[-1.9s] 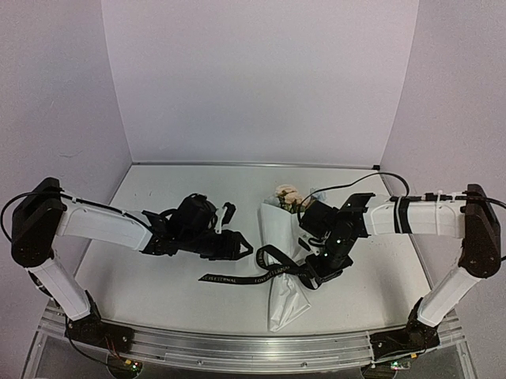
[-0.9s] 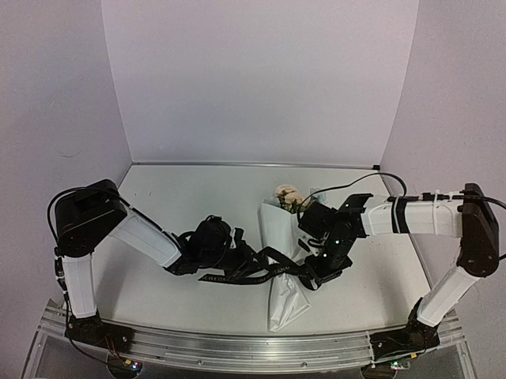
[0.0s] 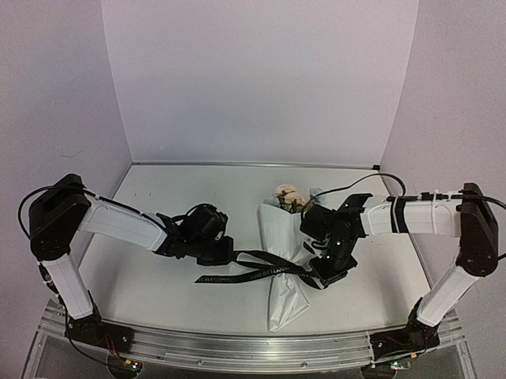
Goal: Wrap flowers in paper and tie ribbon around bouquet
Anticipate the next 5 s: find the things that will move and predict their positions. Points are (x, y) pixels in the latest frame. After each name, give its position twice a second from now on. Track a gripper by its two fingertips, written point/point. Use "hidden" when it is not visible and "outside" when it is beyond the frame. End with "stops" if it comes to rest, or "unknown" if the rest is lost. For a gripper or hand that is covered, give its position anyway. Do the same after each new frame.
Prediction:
robot's left gripper: (233, 257)/(233, 257) (222, 249)/(222, 249) (214, 243)/(214, 243) (202, 247)/(202, 247) (192, 251)/(192, 251) (197, 252)/(197, 252) (204, 252)/(204, 252) (204, 248)/(204, 248) stops
robot's right gripper: (325, 283)/(325, 283) (327, 288)/(327, 288) (330, 290)/(330, 290) (328, 291)/(328, 291) (324, 290)/(324, 290) (326, 294)/(334, 291) (305, 262)/(324, 260) (297, 255)/(311, 258) (298, 261)/(309, 265) (300, 262)/(303, 263) (303, 259)/(303, 259)

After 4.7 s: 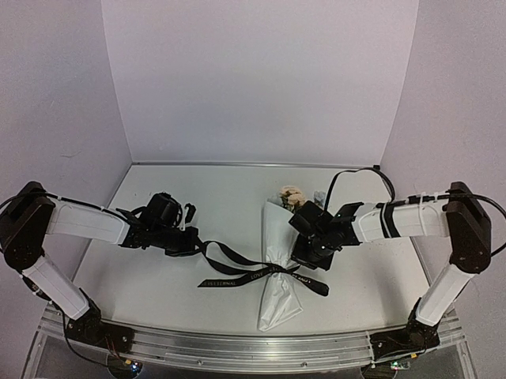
black printed ribbon: (258, 272) (259, 273) (262, 274) (263, 275) (265, 275) (268, 275) stops
robot's left gripper: (204, 248)/(204, 248) (207, 239)/(220, 242) (256, 262)/(265, 275) (271, 268)/(273, 279) (275, 273)/(276, 281) (275, 271)/(275, 273) (274, 270)/(274, 270) (269, 275)/(269, 275) (277, 242)/(285, 262) (279, 237)/(290, 247) (279, 254)/(290, 261)
robot's right gripper: (301, 261)/(301, 261) (302, 262)/(302, 262) (302, 265)/(302, 265) (298, 268)/(298, 268) (298, 267)/(298, 267) (299, 268)/(299, 268) (312, 269)/(312, 269) (321, 269)/(321, 269) stops

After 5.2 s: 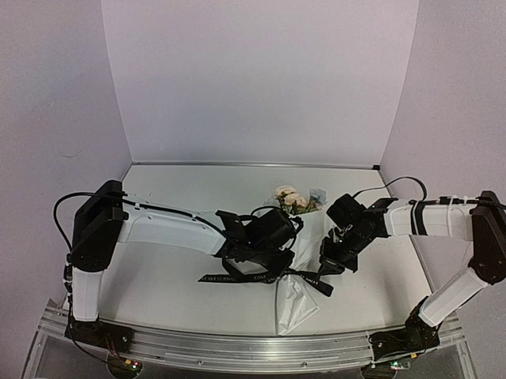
white paper-wrapped bouquet: (294, 250) (292, 250) (289, 249) stops
robot's left gripper: (279, 258)/(289, 264) (281, 261)/(281, 261) (272, 261)/(272, 261) (271, 260)/(271, 260) (270, 260)/(270, 260) (267, 258)/(272, 261) (252, 227)/(272, 235) (202, 256)/(217, 261) (213, 263)/(228, 267) (219, 263)/(233, 268) (227, 261)/(228, 261)
robot's right gripper: (320, 272)/(320, 272) (320, 272)/(320, 272) (326, 267)/(326, 267) (342, 267)/(342, 267) (355, 264)/(355, 264) (347, 261)/(358, 265) (321, 276)/(338, 275) (308, 280)/(321, 280) (309, 282)/(322, 282) (312, 284)/(317, 284) (321, 286)/(321, 286)

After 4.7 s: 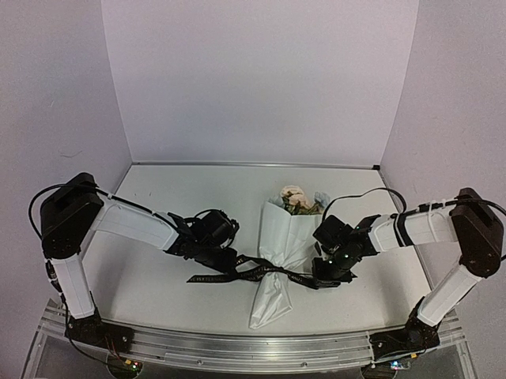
robot's left gripper: (224, 262)/(235, 266) (223, 258)/(224, 258) (214, 257)/(214, 257) (213, 257)/(213, 257) (215, 263)/(215, 263) (215, 264)/(215, 264) (218, 262)/(218, 262) (218, 262)/(218, 262) (219, 263)/(219, 263) stops
robot's right gripper: (316, 285)/(317, 285) (324, 282)/(324, 282) (329, 278)/(329, 278) (330, 279)/(330, 279) (320, 289)/(334, 285) (323, 275)/(338, 271) (320, 280)/(334, 277) (313, 290)/(323, 284) (316, 285)/(320, 281) (319, 259)/(319, 259) (314, 252)/(317, 250)

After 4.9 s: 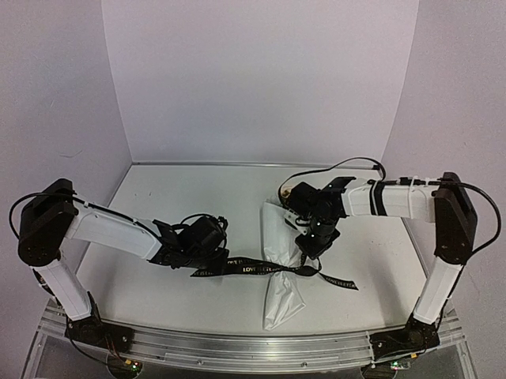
robot's left gripper: (222, 261)/(222, 261) (223, 262)/(223, 262) (223, 262)/(223, 262) (223, 261)/(223, 261) (223, 260)/(223, 260) (214, 261)/(214, 261) (213, 259)/(213, 260) (212, 259)/(213, 259) (207, 257)/(207, 257) (203, 258)/(203, 258) (203, 261)/(203, 261)
robot's right gripper: (312, 253)/(313, 252) (318, 257)/(329, 252) (321, 262)/(334, 260) (319, 269)/(332, 268) (323, 269)/(323, 269) (332, 269)/(332, 269) (336, 269)/(336, 269) (339, 268)/(339, 268) (335, 264)/(335, 264) (333, 269)/(333, 269) (329, 284)/(332, 271)

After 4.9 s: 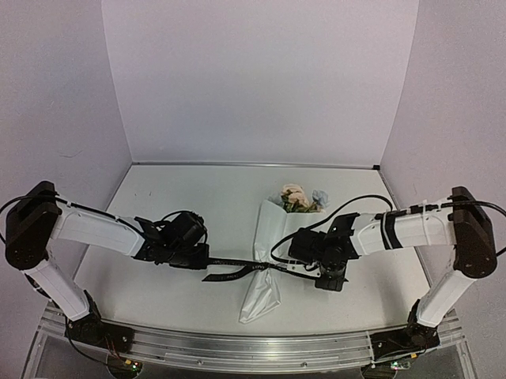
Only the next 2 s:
robot's left gripper: (203, 259)/(203, 259) (205, 262)/(205, 262) (205, 261)/(212, 262) (181, 223)/(215, 220) (172, 198)/(206, 193)
robot's right gripper: (330, 280)/(332, 270) (317, 286)/(333, 268) (306, 270)/(332, 267) (321, 259)/(350, 258) (345, 267)/(375, 265)

